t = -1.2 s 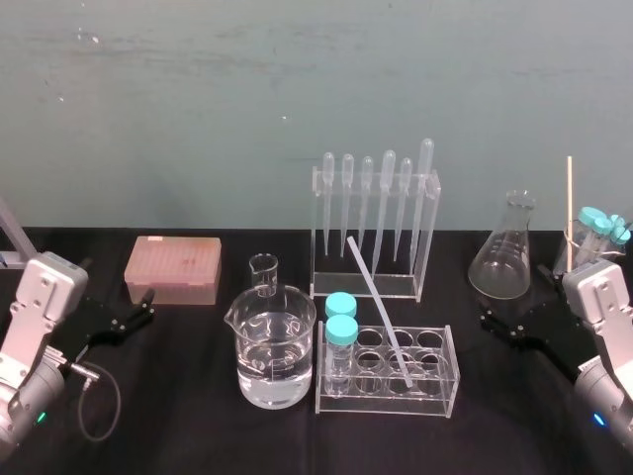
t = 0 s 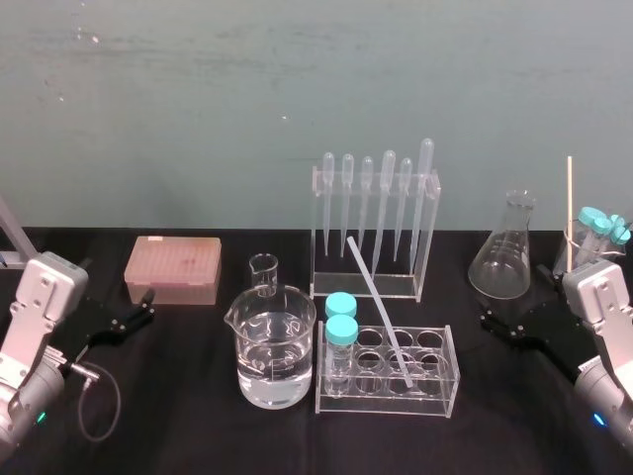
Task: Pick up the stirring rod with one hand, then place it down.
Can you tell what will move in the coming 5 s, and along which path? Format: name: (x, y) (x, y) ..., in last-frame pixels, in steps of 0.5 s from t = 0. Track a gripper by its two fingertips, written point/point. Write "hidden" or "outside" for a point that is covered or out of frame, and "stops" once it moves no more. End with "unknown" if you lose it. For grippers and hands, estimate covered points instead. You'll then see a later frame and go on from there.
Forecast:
translucent white stirring rod: (381, 312) (381, 312) (381, 312) (381, 312) (381, 312) (381, 312) (381, 312) (381, 312) (382, 286) (396, 239) (419, 189)
robot's right gripper: (480, 297)/(534, 269) (478, 291)/(532, 264) (373, 222)/(419, 203) (327, 249)/(373, 228) (320, 267)/(366, 245) (322, 265)/(365, 244) (332, 260)/(356, 248) (345, 256)/(350, 254) (349, 229)/(353, 227) (387, 164)/(392, 162) (410, 124)/(415, 121)

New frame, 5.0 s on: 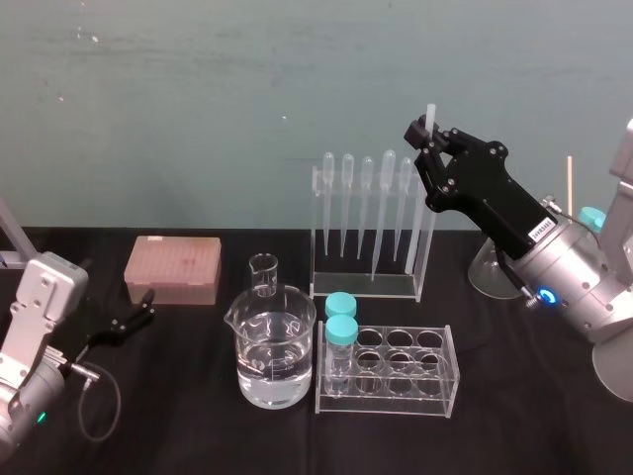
translucent white stirring rod: (419, 189) (421, 196) (423, 200) (424, 205) (422, 208) (422, 211) (416, 226) (406, 256) (397, 280) (393, 294) (391, 303)
robot's right gripper: (410, 124)/(415, 121) (411, 132)/(415, 129) (413, 136)/(417, 133) (413, 141)/(417, 138) (412, 143)/(416, 141) (411, 147)/(416, 144) (405, 157)/(409, 154) (391, 202)/(395, 199) (378, 223)/(382, 220) (372, 248)/(376, 245) (370, 248)/(377, 243)

